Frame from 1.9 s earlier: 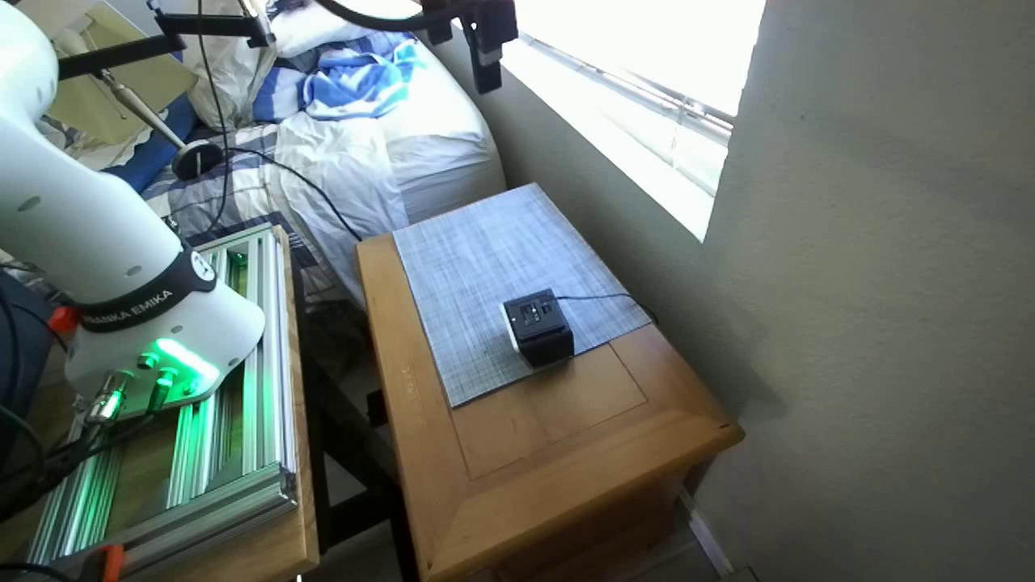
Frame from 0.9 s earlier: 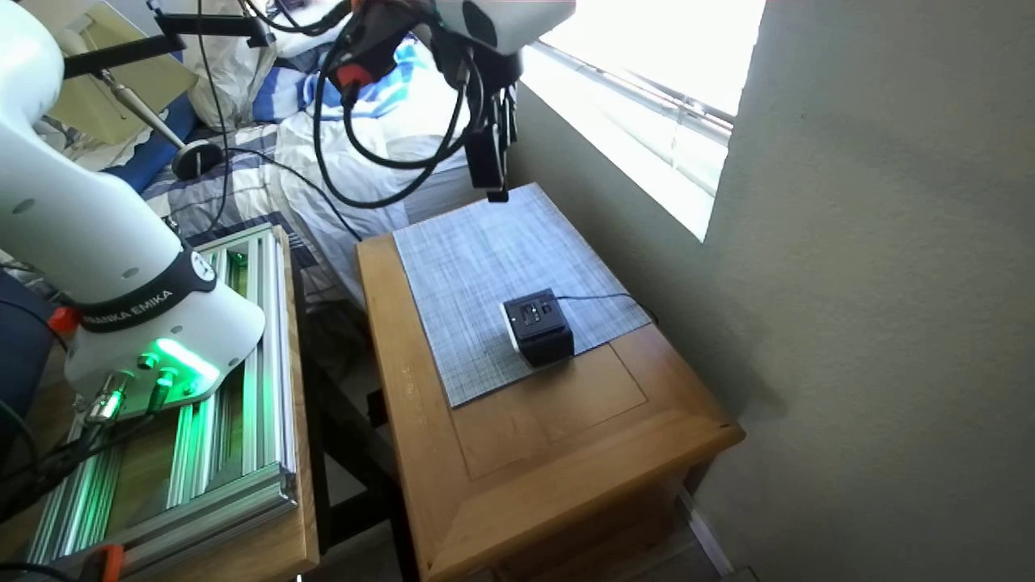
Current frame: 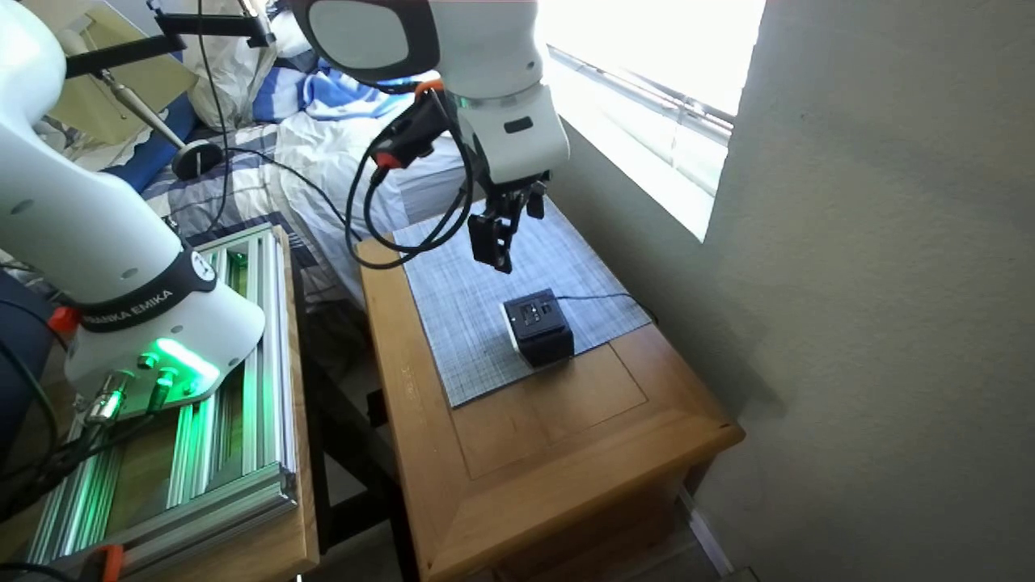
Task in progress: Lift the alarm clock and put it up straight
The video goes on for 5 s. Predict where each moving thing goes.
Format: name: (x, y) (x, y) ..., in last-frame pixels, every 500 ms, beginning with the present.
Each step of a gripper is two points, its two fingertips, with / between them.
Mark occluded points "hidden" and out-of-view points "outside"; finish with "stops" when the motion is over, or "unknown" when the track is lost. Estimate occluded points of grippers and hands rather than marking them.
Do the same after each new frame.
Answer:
gripper: (505, 269)/(535, 220) (493, 287)/(529, 241) (493, 302)/(536, 260) (507, 313)/(554, 277) (510, 327)/(557, 294) (505, 334)/(554, 304) (509, 337)/(559, 309) (512, 337)/(563, 310) stops

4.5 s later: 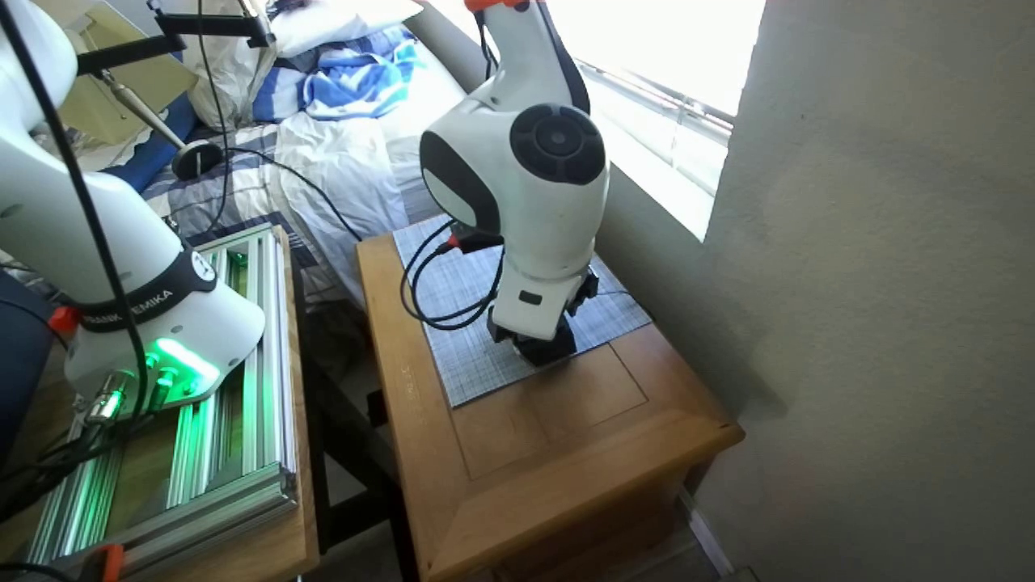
gripper: (513, 339)/(565, 314) (516, 339)/(568, 315) (523, 338)/(569, 316) (526, 335)/(572, 314) (530, 334)/(575, 312) (536, 331)/(582, 305) (537, 324)/(586, 296) (537, 320)/(590, 286) (509, 327)/(563, 292) (518, 329)/(572, 297) (524, 335)/(578, 308)

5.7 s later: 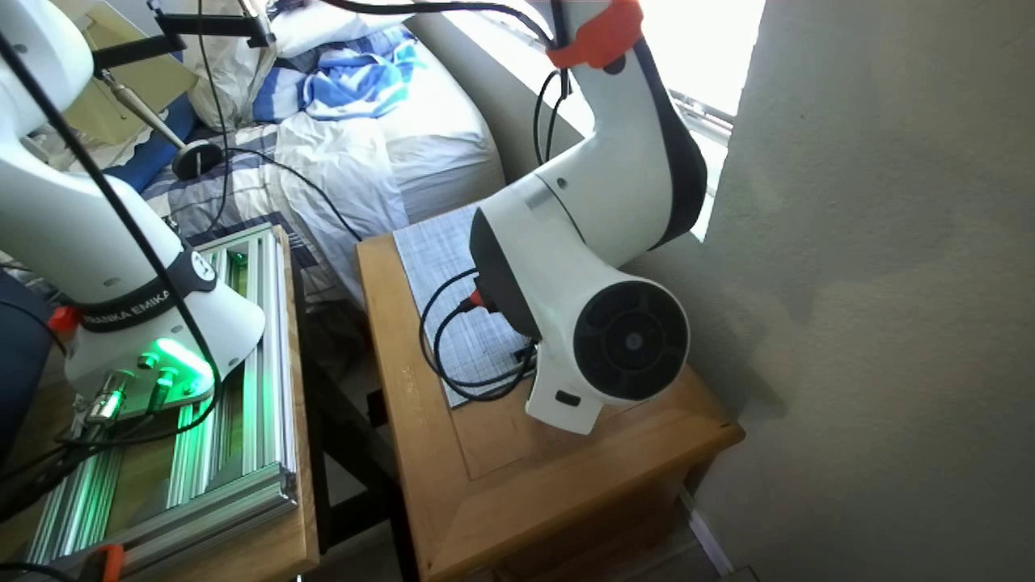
black cube alarm clock: (558, 328) (558, 328) (558, 328) (558, 325) (556, 315) (552, 306) (548, 302) (543, 308) stops
gripper: (531, 352)/(586, 326) (533, 356)/(587, 330) (536, 357)/(589, 332) (541, 355)/(591, 331) (545, 336)/(590, 308) (542, 322)/(585, 290) (533, 317)/(575, 285) (524, 318)/(568, 286) (529, 318)/(572, 286) stops

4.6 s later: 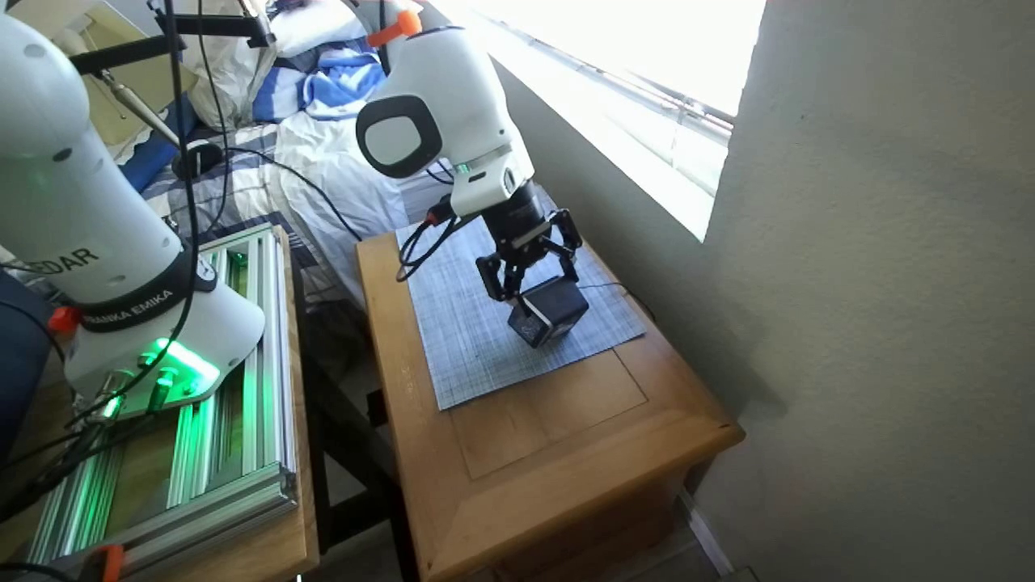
gripper: (528, 312)/(570, 281) (529, 310)/(571, 279) (533, 309)/(574, 278) (531, 309)/(575, 276) (535, 311)/(581, 279) (555, 307)/(602, 272) (558, 300)/(607, 262) (530, 301)/(576, 266) (519, 313)/(567, 280) (524, 315)/(574, 281) (523, 317)/(574, 285)

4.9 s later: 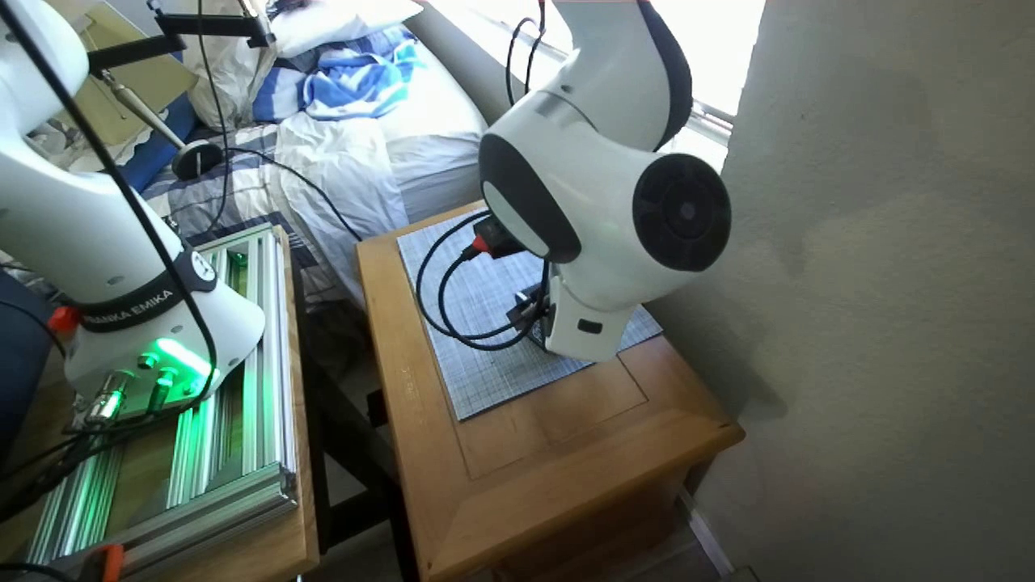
black cube alarm clock: (551, 312) (551, 312) (551, 312) (551, 312) (551, 312) (555, 313) (557, 312) (559, 301) (562, 288) (562, 291) (561, 297)
gripper: (523, 316)/(573, 284) (528, 319)/(578, 289) (532, 322)/(583, 293) (529, 325)/(581, 297) (532, 325)/(583, 298) (533, 325)/(583, 298) (536, 323)/(578, 300) (540, 314)/(580, 291) (549, 293)/(583, 266) stops

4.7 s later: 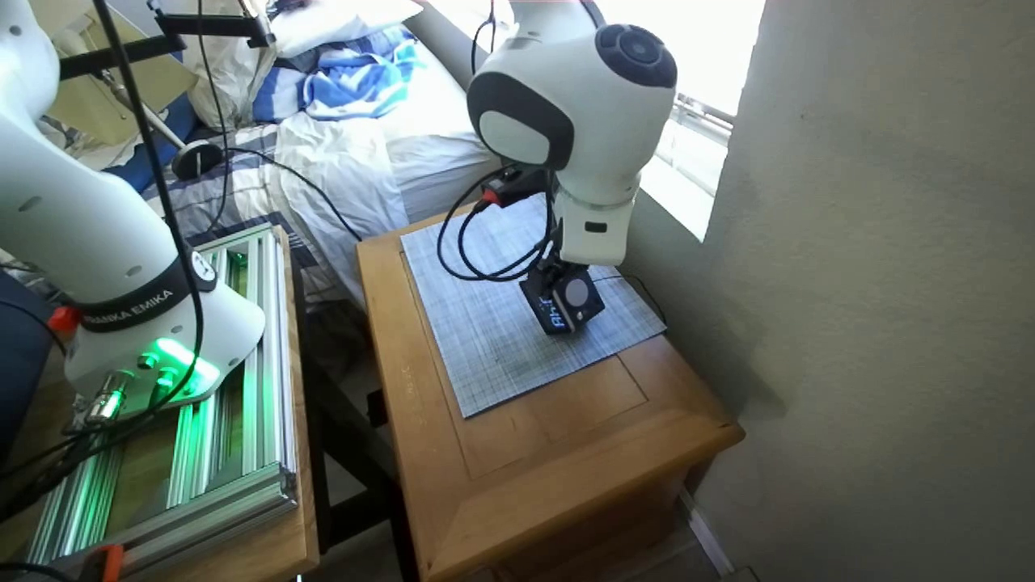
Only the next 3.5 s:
gripper: (545, 296)/(579, 270) (550, 298)/(584, 273) (543, 300)/(579, 277) (536, 301)/(579, 274) (542, 288)/(583, 257) (547, 260)/(573, 220) (523, 240)/(533, 197) (511, 221)/(514, 179)

